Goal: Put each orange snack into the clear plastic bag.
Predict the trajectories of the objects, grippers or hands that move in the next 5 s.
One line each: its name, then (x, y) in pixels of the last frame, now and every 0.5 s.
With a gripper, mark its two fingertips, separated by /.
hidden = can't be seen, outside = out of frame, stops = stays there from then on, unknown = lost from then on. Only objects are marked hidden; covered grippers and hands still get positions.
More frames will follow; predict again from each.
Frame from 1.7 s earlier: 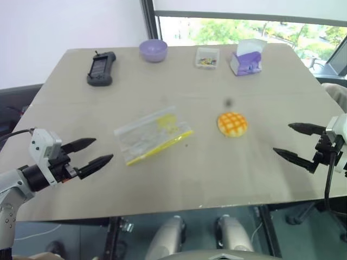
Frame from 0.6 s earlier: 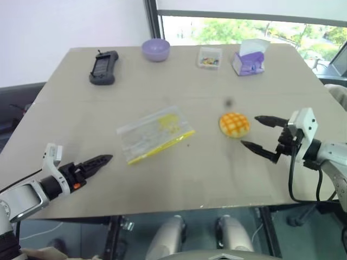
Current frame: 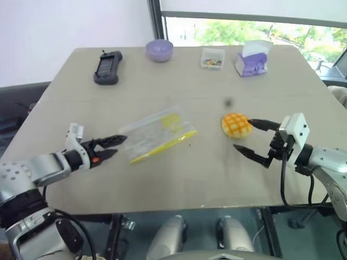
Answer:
clear zip bag with yellow seal: (155, 135) (161, 134) (167, 133) (168, 124) (167, 114) (165, 104) (165, 102) (169, 104) (176, 108) stops
round orange bun: (234, 125) (234, 125) (234, 125) (233, 124) (232, 124) (231, 123) (231, 123) (231, 123) (229, 123) stops
left gripper: (118, 150)/(127, 137) (132, 148)/(139, 133) (146, 146)/(150, 129) (151, 130)/(154, 117) (152, 112)/(154, 105) (153, 95)/(155, 93) (153, 93)/(154, 92) (150, 97)/(152, 95) (147, 105)/(152, 108) (151, 113)/(162, 123) (161, 117)/(170, 131)
right gripper: (248, 121)/(233, 145) (249, 122)/(234, 145) (251, 123)/(234, 146) (234, 117)/(220, 139) (213, 109)/(203, 131) (192, 101)/(186, 123) (192, 105)/(188, 120) (195, 107)/(192, 115) (200, 106)/(200, 108) (203, 102)/(202, 104) (201, 99)/(200, 101)

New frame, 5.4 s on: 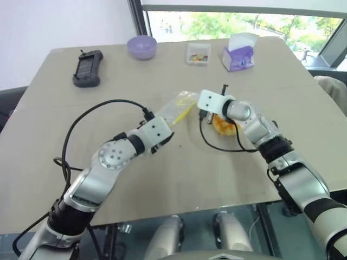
clear zip bag with yellow seal: (175, 110) (175, 110) (174, 110) (173, 109) (170, 101) (170, 100) (172, 103) (174, 104) stops
left gripper: (164, 118)/(175, 132) (165, 119)/(175, 133) (167, 118)/(174, 128) (168, 118)/(170, 120) (157, 107)/(158, 108) (156, 105)/(157, 107) (159, 108)/(160, 110) (161, 109)/(162, 111) stops
right gripper: (200, 97)/(199, 99) (200, 97)/(199, 99) (198, 97)/(198, 99) (198, 97)/(197, 102) (197, 99)/(192, 114) (190, 94)/(186, 103) (182, 91)/(178, 104) (180, 93)/(177, 106) (182, 97)/(179, 110) (191, 97)/(188, 109) (190, 100)/(188, 108)

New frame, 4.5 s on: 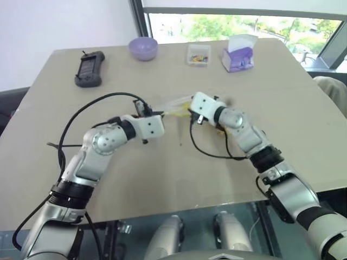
clear zip bag with yellow seal: (177, 107) (176, 104) (175, 102) (176, 104) (178, 105) (179, 106) (179, 106) (175, 102) (172, 98) (170, 96) (173, 95)
left gripper: (164, 112)/(164, 114) (163, 110)/(163, 112) (162, 107)/(163, 109) (162, 109)/(163, 111) (164, 111)/(165, 113) (166, 112)/(167, 114) (165, 112)/(165, 114) (160, 108)/(161, 111) (156, 105)/(157, 107) (153, 103)/(155, 106) (154, 101)/(155, 103)
right gripper: (191, 97)/(188, 109) (190, 100)/(188, 108) (190, 103)/(188, 106) (187, 110)/(186, 112) (189, 106)/(187, 108) (187, 106)/(185, 108) (186, 104)/(184, 110) (190, 94)/(186, 110) (199, 91)/(191, 112) (230, 111)/(215, 125) (231, 115)/(221, 123)

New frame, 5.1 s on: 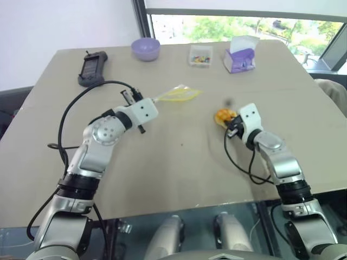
clear zip bag with yellow seal: (173, 95) (177, 96) (180, 97) (180, 99) (184, 96) (186, 97) (184, 105) (184, 106) (189, 108) (191, 112) (189, 113)
round orange bun: (226, 118) (207, 107) (195, 100) (192, 103) (193, 98) (194, 95) (196, 102) (194, 107) (199, 109) (201, 114) (199, 113)
left gripper: (154, 101)/(155, 103) (158, 100)/(159, 103) (164, 102)/(165, 104) (174, 107)/(174, 109) (174, 110)/(175, 112) (176, 112)/(176, 114) (181, 113)/(182, 115) (178, 116)/(179, 118) (183, 118)/(184, 121) (188, 121)/(189, 123) (186, 123)/(186, 125)
right gripper: (229, 118)/(224, 122) (213, 107)/(206, 111) (201, 100)/(195, 105) (198, 101)/(191, 106) (199, 97)/(192, 102) (199, 95)/(191, 100) (202, 102)/(196, 107) (201, 105)/(194, 109) (206, 106)/(200, 110) (207, 112)/(202, 115) (206, 112)/(201, 116)

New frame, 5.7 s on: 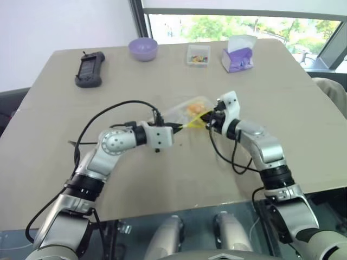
clear zip bag with yellow seal: (185, 114) (183, 115) (185, 111) (187, 107) (187, 105) (202, 89) (203, 116) (200, 115) stops
round orange bun: (197, 112) (191, 112) (192, 110) (194, 108) (195, 106) (214, 86) (213, 116) (211, 117) (209, 118) stops
left gripper: (183, 125)/(183, 127) (186, 120)/(187, 123) (181, 111)/(182, 113) (176, 102)/(177, 104) (173, 97)/(174, 100) (179, 80)/(180, 82) (184, 123)/(184, 125) stops
right gripper: (205, 112)/(200, 117) (195, 114)/(199, 124) (204, 110)/(204, 121) (213, 107)/(210, 118) (215, 106)/(213, 111) (235, 68)/(235, 72) (228, 118)/(228, 122) (202, 115)/(200, 123) (187, 119)/(187, 122) (183, 119)/(183, 123) (182, 119)/(182, 125)

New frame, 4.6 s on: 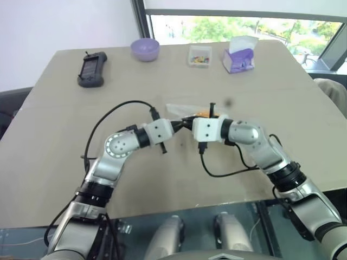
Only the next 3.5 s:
clear zip bag with yellow seal: (198, 116) (198, 116) (198, 116) (198, 116) (196, 115) (196, 113) (196, 101) (197, 87)
round orange bun: (208, 119) (208, 119) (208, 119) (208, 119) (206, 117) (206, 114) (207, 102) (209, 90)
left gripper: (184, 122)/(184, 124) (184, 122)/(185, 124) (184, 122)/(185, 124) (184, 121)/(185, 124) (181, 120)/(181, 122) (177, 114)/(178, 116) (175, 94)/(177, 96) (175, 76)/(176, 79)
right gripper: (182, 119)/(182, 123) (182, 118)/(182, 126) (183, 118)/(183, 128) (184, 120)/(184, 125) (198, 119)/(198, 122) (218, 113)/(218, 116) (230, 93)/(230, 97) (234, 76)/(234, 80)

